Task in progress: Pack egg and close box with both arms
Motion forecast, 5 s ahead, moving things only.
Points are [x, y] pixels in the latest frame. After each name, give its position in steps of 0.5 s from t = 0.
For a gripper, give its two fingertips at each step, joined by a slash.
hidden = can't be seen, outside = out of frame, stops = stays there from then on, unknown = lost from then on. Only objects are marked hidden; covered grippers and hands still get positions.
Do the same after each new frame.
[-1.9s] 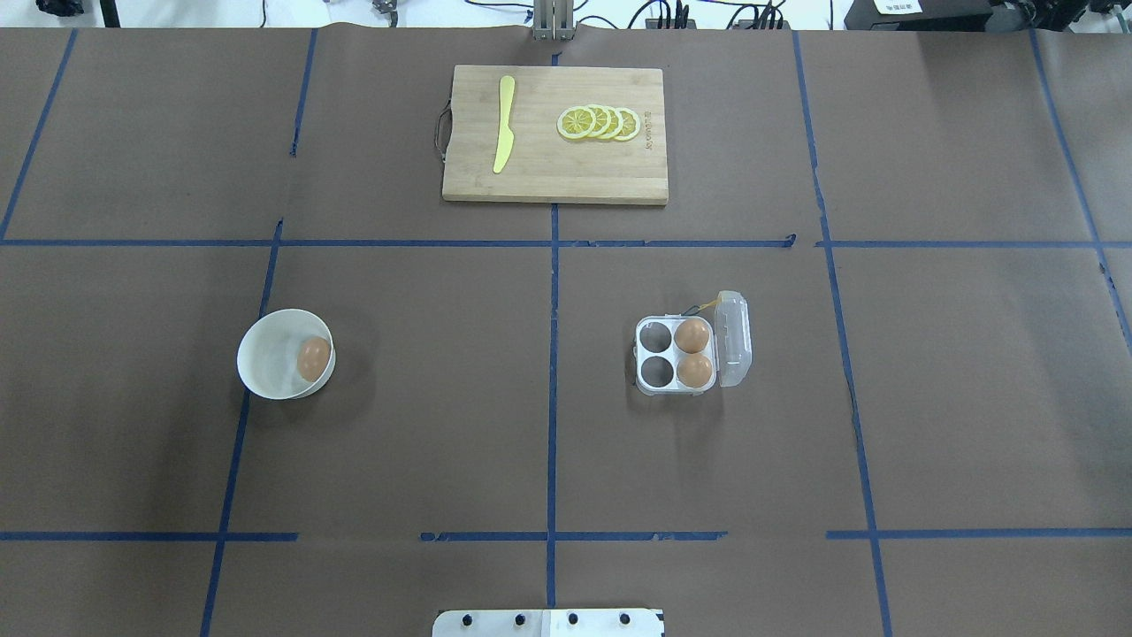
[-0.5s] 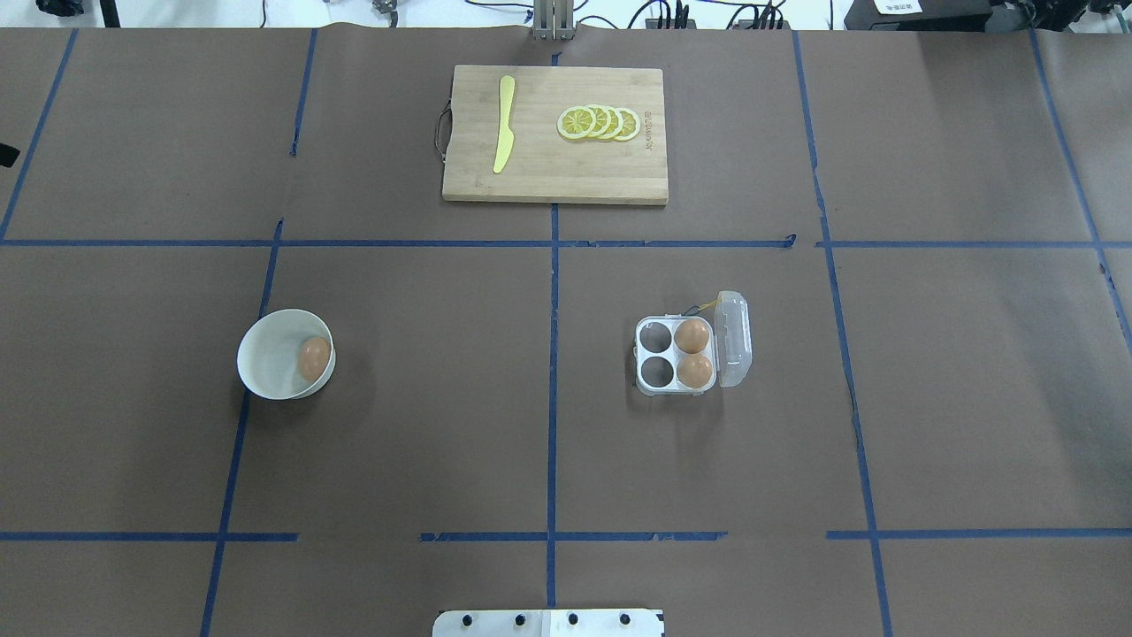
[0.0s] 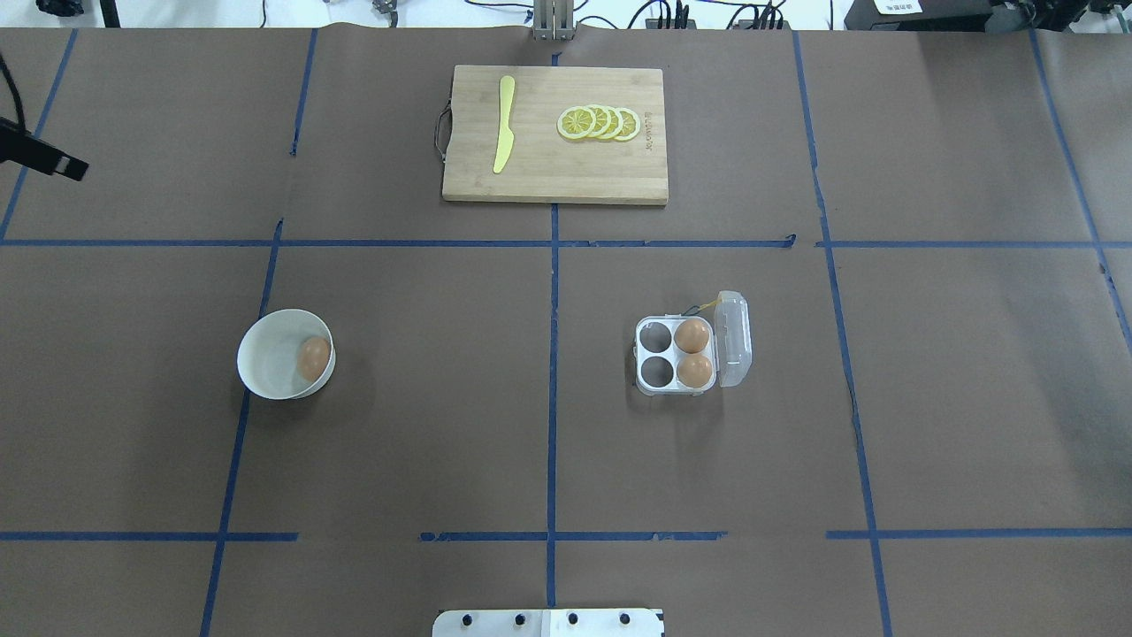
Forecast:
brown egg: [313, 357] [313, 357] [313, 357] [313, 357] [313, 357] [313, 357] [313, 359] [308, 365] [302, 365] [296, 353] [290, 340]
robot's left gripper: [98, 182]/[157, 196] [166, 273]/[232, 266] [221, 341]/[283, 331] [243, 346]/[300, 336] [255, 344]/[311, 335] [263, 349]/[317, 341] [273, 365]/[325, 359] [274, 368]/[325, 363] [278, 369]/[322, 364] [282, 367]/[320, 363] [275, 352]/[309, 348]

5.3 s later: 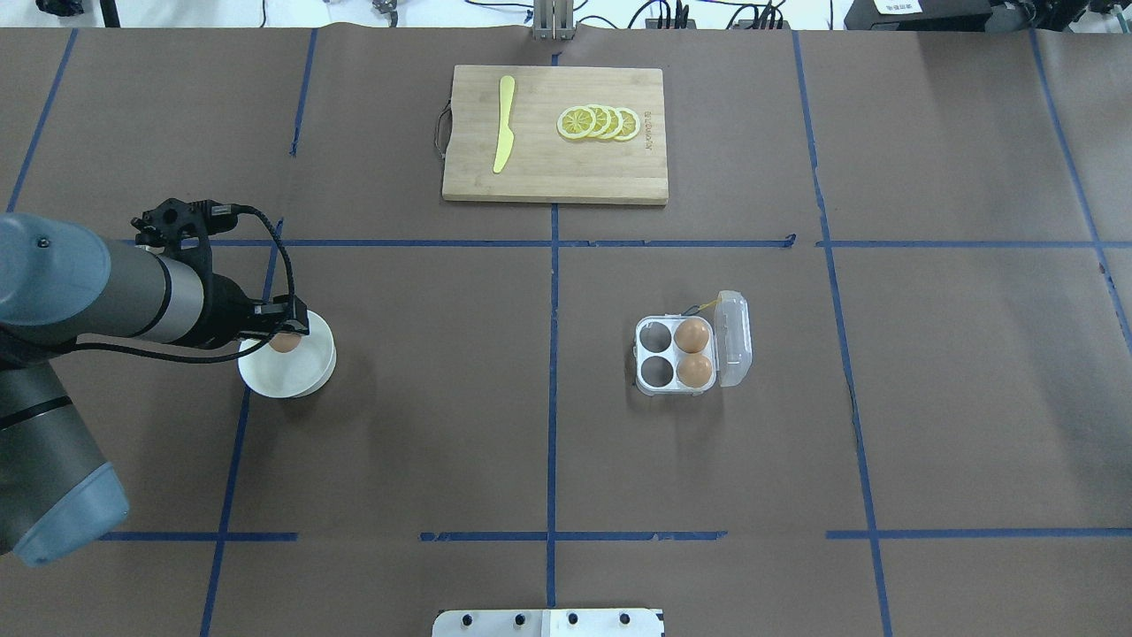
brown egg: [287, 333] [453, 323] [609, 315] [653, 317] [662, 332] [658, 366] stops
robot's left gripper: [274, 330]/[309, 326] [436, 282]/[468, 274] [597, 319]/[628, 315] [645, 319]/[677, 318] [646, 323]/[681, 323] [618, 303]/[679, 300] [526, 256]/[591, 256] [369, 172]/[439, 176] [249, 112]/[318, 122] [156, 103]/[224, 124] [70, 120]/[140, 140]
robot's right gripper: outside outside outside outside outside outside [1043, 207]/[1107, 219] [849, 270]/[891, 284] [758, 350]/[760, 351] [645, 349]/[645, 349] [611, 296]/[628, 300]

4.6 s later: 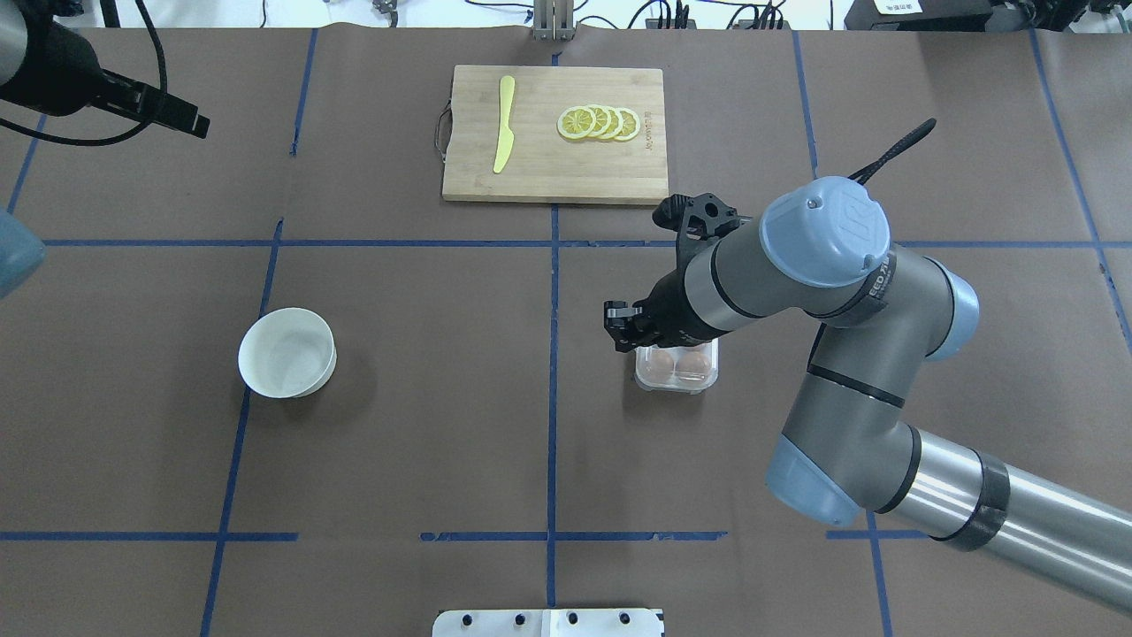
robot's left gripper: [138, 107]/[206, 128] [31, 120]/[102, 142] outside outside outside outside outside stops
robot's right gripper: [624, 343]/[624, 343] [633, 261]/[668, 272] [863, 186]/[930, 189] outside outside outside outside stops

